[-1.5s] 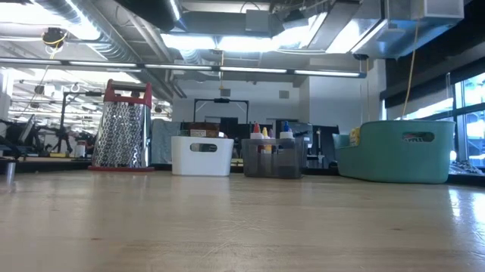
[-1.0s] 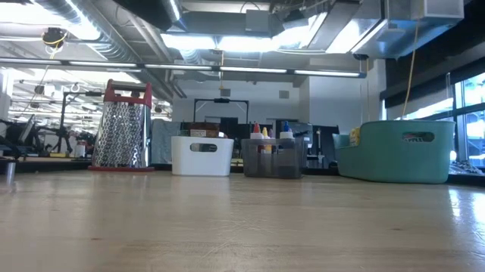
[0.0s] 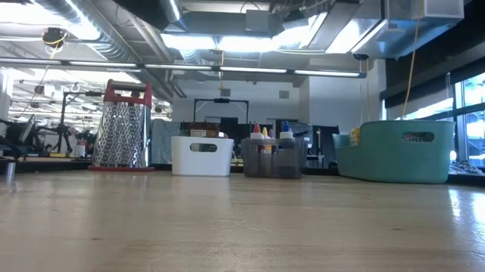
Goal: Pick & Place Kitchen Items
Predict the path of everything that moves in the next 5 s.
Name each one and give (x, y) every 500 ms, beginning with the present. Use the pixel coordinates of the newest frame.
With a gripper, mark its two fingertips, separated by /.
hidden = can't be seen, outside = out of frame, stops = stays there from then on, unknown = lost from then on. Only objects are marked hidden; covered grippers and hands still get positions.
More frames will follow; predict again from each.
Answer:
robot's left gripper: (163, 26)/outside (162, 16)/outside (178, 13)/outside stops

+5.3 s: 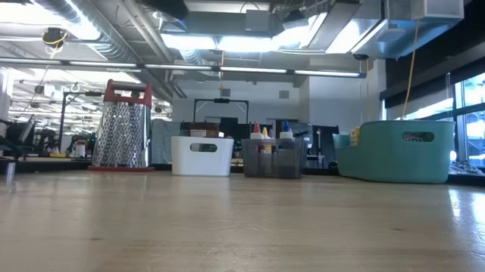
patterned paprika tin with red lid: hidden hidden (402, 113) (371, 91) (340, 69) (335, 65) (326, 54) (259, 45) (158, 45) (167, 86) (191, 89)
robot's left gripper: (182, 14)/outside outside (331, 37)/outside (329, 68)/(365, 37) (327, 70)/(360, 49) (331, 65)/(352, 53) (333, 61)/(354, 47) outside (160, 38)/(173, 38) (168, 81)/(179, 80) (190, 87)/(198, 86)
robot's right gripper: outside outside (430, 139)/(389, 138) (370, 111)/(342, 113) (347, 82)/(321, 90) (348, 82)/(322, 92) (389, 91)/(346, 108) (473, 141)/(413, 151) (475, 139)/(414, 148) (440, 138)/(394, 143) (372, 91)/(345, 94)

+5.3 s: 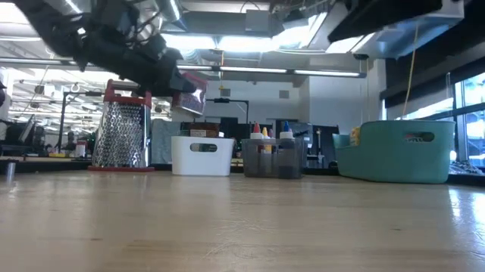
patterned paprika tin with red lid: (189, 94) (185, 93) (191, 105) (198, 116) (204, 127) (209, 134) (214, 141) hidden hidden hidden hidden
robot's left gripper: (190, 94)/(197, 91) (184, 92)/(191, 89) (187, 102)/(195, 100) (196, 109)/(203, 106) (202, 125)/(210, 124) (205, 123)/(211, 120) (215, 141)/(220, 139) (215, 144)/(222, 141) (215, 145)/(222, 140) (218, 128)/(225, 122) (219, 75)/(223, 68)
robot's right gripper: (351, 27)/(331, 36) (336, 34)/(323, 34) (331, 76)/(322, 71) (339, 87)/(329, 81) (344, 91)/(335, 85) (337, 85)/(329, 80) (336, 83)/(327, 78) (338, 84)/(328, 80) stops

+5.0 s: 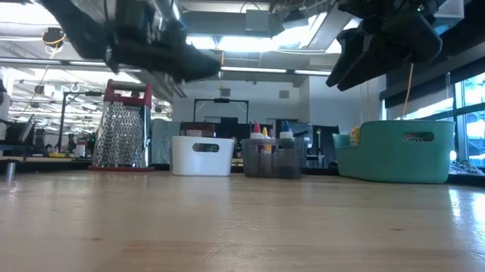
robot's left gripper: (219, 75)/(223, 68) (181, 20)/(182, 12) outside outside outside outside stops
robot's right gripper: (340, 83)/(329, 80) (336, 72)/(325, 74) outside/(336, 20) outside outside outside outside outside outside outside outside

